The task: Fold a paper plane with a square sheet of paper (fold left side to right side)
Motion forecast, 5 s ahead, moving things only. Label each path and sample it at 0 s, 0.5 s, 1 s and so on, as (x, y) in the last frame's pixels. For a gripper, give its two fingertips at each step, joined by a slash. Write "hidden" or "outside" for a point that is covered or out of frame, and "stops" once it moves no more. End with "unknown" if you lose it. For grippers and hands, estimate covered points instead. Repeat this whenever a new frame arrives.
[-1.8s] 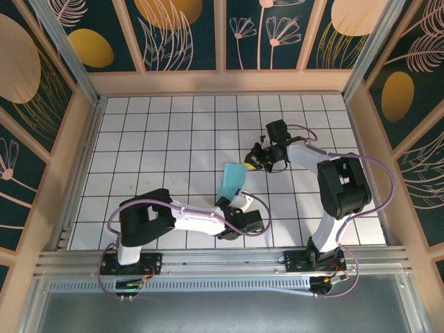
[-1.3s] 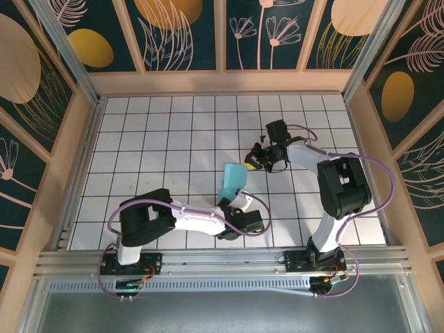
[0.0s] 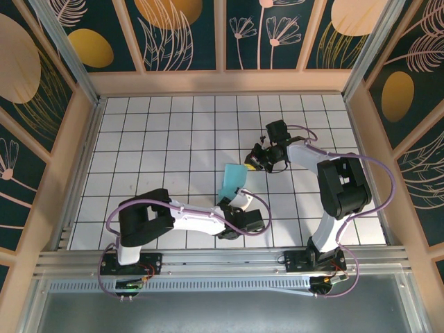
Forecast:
robot's left gripper: (226, 200)/(230, 203) (227, 202)/(228, 202) (226, 203)/(228, 204) (223, 196)/(231, 200) (232, 190)/(238, 193) (237, 192)/(237, 193) (234, 190)/(234, 190) (230, 190)/(230, 190) (232, 187)/(232, 187) (236, 188)/(236, 188) (236, 187)/(236, 187)
robot's right gripper: (245, 165)/(245, 165) (245, 165)/(245, 166) (245, 167)/(245, 167) (245, 167)/(245, 167) (245, 167)/(245, 167) (245, 165)/(247, 167) (269, 139)/(280, 147) (261, 160)/(270, 165) (251, 165)/(260, 169) (245, 168)/(252, 173) (240, 172)/(247, 177)

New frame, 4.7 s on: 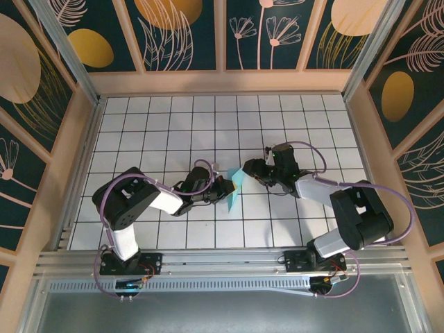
robot's right gripper: (243, 169)/(250, 174) (239, 174)/(245, 178) (237, 175)/(243, 179) (234, 175)/(241, 179) (235, 175)/(241, 180) (235, 175)/(241, 180) (234, 175)/(241, 180) (234, 175)/(241, 179) (234, 176)/(241, 180) (240, 177)/(241, 177) (237, 173)/(237, 173)

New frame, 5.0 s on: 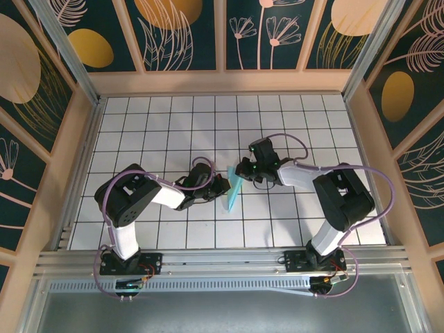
robot's left gripper: (229, 186)/(229, 186) (229, 186)/(229, 186) (229, 186)/(229, 186) (228, 186)/(229, 185) (222, 178)/(222, 178) (237, 185)/(237, 185) (235, 192)/(235, 192) (232, 197)/(232, 197) stops
robot's right gripper: (237, 173)/(237, 173) (238, 178)/(238, 178) (239, 179)/(239, 179) (240, 181)/(240, 181) (241, 181)/(241, 182) (241, 182)/(241, 182) (241, 182)/(241, 182) (241, 182)/(241, 182) (241, 179)/(241, 179) (242, 184)/(242, 184) (238, 187)/(239, 187)

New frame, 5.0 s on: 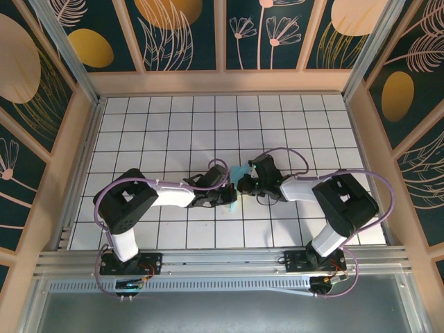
robot's right gripper: (238, 187)/(239, 187) (239, 183)/(239, 183) (242, 181)/(242, 181) (242, 176)/(242, 176) (242, 172)/(242, 172) (245, 165)/(245, 165) (256, 153)/(256, 153) (243, 168)/(243, 168) (234, 182)/(235, 182) stops

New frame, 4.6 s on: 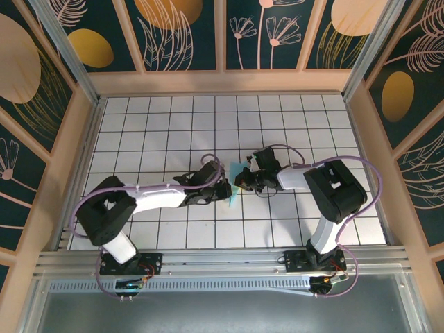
robot's left gripper: (228, 192)/(229, 191) (234, 197)/(234, 197) (234, 199)/(234, 199) (234, 201)/(234, 201) (232, 203)/(232, 203) (232, 203)/(232, 203) (231, 195)/(231, 195) (233, 196)/(233, 196) (233, 197)/(233, 197) (233, 199)/(233, 199) (227, 204)/(227, 204)

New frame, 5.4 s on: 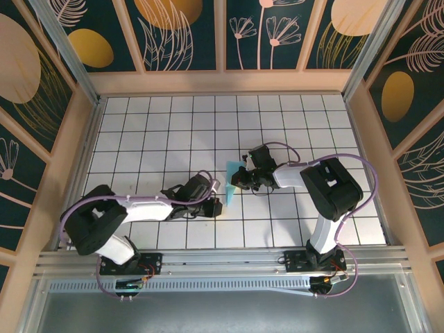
robot's left gripper: (221, 209)/(221, 209) (228, 197)/(228, 197) (232, 199)/(232, 199) (231, 200)/(231, 200) (231, 200)/(231, 200) (240, 187)/(240, 187) (236, 192)/(236, 192) (234, 198)/(234, 198) (229, 206)/(229, 206) (222, 211)/(222, 211) (198, 178)/(205, 178)
robot's right gripper: (232, 184)/(232, 184) (232, 184)/(232, 184) (231, 184)/(231, 184) (232, 181)/(232, 181) (235, 175)/(235, 175) (235, 175)/(235, 175) (235, 175)/(235, 175) (235, 175)/(235, 175) (234, 177)/(235, 177) (234, 175)/(235, 175) (233, 159)/(244, 161)

